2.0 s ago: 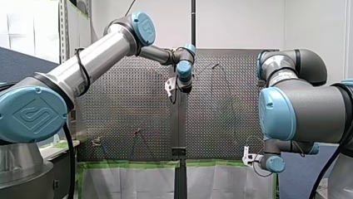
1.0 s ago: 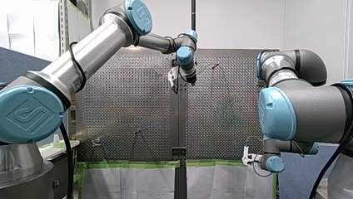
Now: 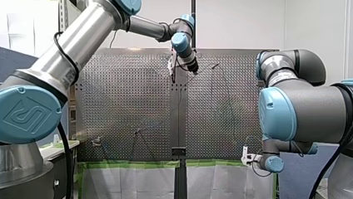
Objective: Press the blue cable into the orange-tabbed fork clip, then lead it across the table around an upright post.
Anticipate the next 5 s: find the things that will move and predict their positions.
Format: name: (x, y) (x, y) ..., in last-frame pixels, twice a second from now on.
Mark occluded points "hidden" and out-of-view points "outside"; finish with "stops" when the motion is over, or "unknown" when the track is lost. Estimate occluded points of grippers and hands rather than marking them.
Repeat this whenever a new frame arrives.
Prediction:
robot's left gripper: (195, 69) (197, 49) (205, 59) (206, 60) (203, 61) (202, 61) (203, 62) (201, 56) (196, 44) (191, 30) (190, 34)

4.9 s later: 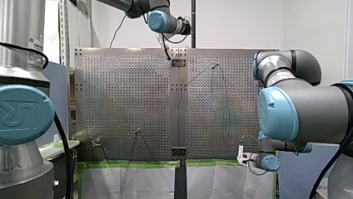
robot's left gripper: (188, 27) (189, 54) (184, 64) (181, 73) (174, 90) (163, 106) (160, 120) (162, 111) stops

